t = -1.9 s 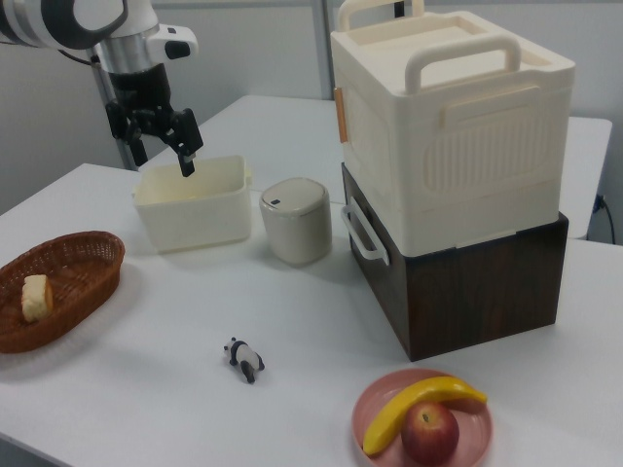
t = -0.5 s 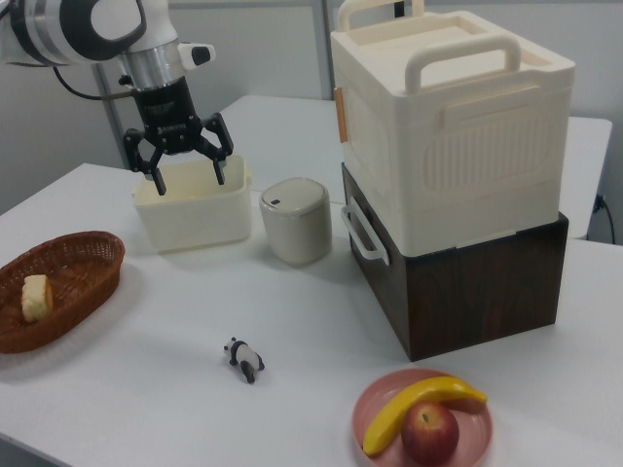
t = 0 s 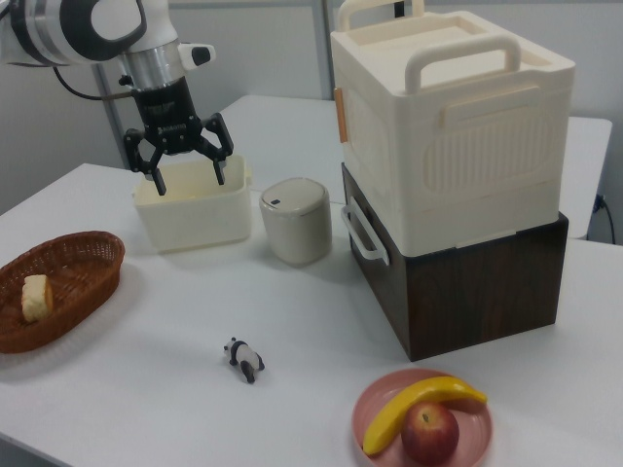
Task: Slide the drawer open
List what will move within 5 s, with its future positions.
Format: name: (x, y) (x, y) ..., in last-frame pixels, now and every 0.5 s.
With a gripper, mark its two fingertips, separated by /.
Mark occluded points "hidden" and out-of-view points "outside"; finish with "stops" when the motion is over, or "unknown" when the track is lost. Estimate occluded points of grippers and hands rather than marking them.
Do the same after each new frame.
gripper: (219, 185)/(166, 193) (224, 185)/(170, 196) (227, 186)/(172, 198) (227, 186)/(172, 198) (228, 185)/(173, 198) (275, 197)/(227, 216) (284, 196)/(238, 216) (284, 195)/(238, 215) (301, 188)/(255, 209) (311, 183)/(267, 206) (321, 188)/(278, 211)

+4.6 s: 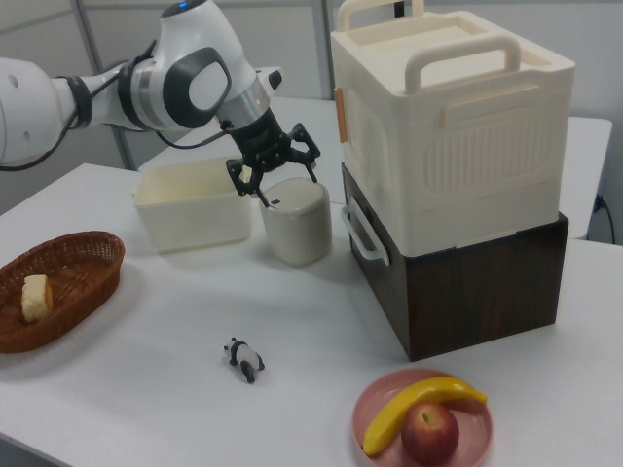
gripper: (317, 183)/(273, 207) (325, 191)/(281, 214) (338, 198)/(293, 221) (348, 207)/(303, 229) (351, 213)/(306, 235) (355, 216)/(310, 237) (363, 218)/(318, 240) (365, 224)/(319, 245) (367, 231)/(322, 253) stops

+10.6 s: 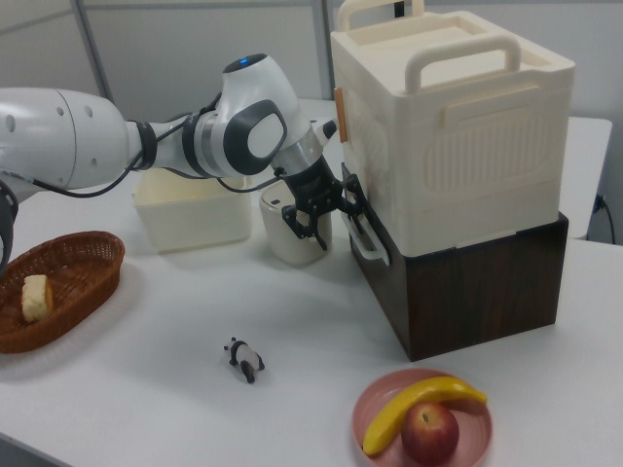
gripper: (364, 233)/(331, 249) (365, 230)/(334, 245) (363, 232)/(338, 244) (360, 234)/(342, 243) (360, 234)/(345, 241) (357, 235)/(349, 239) (357, 236)/(350, 239) (357, 235)/(350, 239) (356, 236)/(349, 239) (352, 236)/(346, 239) (342, 238)/(336, 242)

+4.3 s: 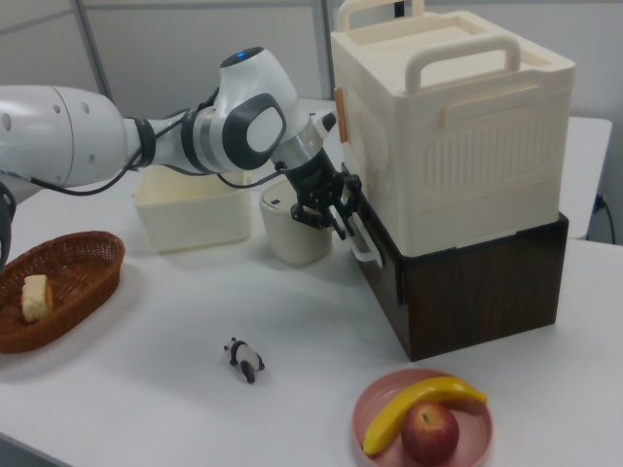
dark wooden drawer with white handle: (374, 241) (369, 243) (364, 245) (358, 247) (351, 249) (347, 250) stops
gripper: (355, 236)/(348, 239) (347, 237)/(341, 240) (335, 240)/(329, 243) (324, 242)/(317, 245) (308, 247)/(302, 250) (304, 249)/(299, 251) (301, 250)/(295, 253) (301, 246)/(289, 252) (301, 243)/(289, 248) (270, 218)/(243, 226) (221, 204)/(180, 207)

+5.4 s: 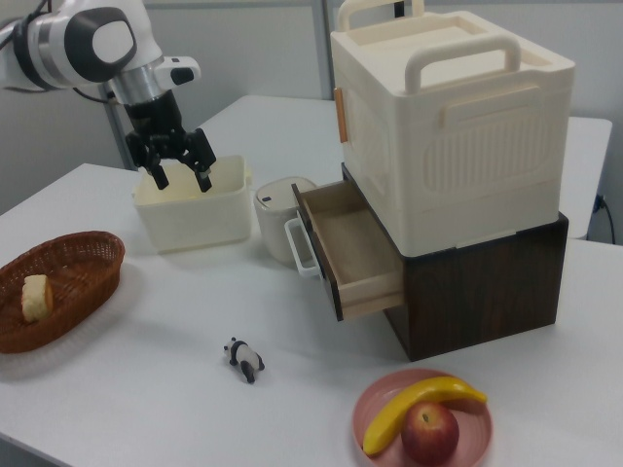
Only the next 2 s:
gripper: (209, 192)/(169, 191) (203, 186)/(164, 177) (206, 183)/(166, 171) (207, 184)/(169, 169) unknown

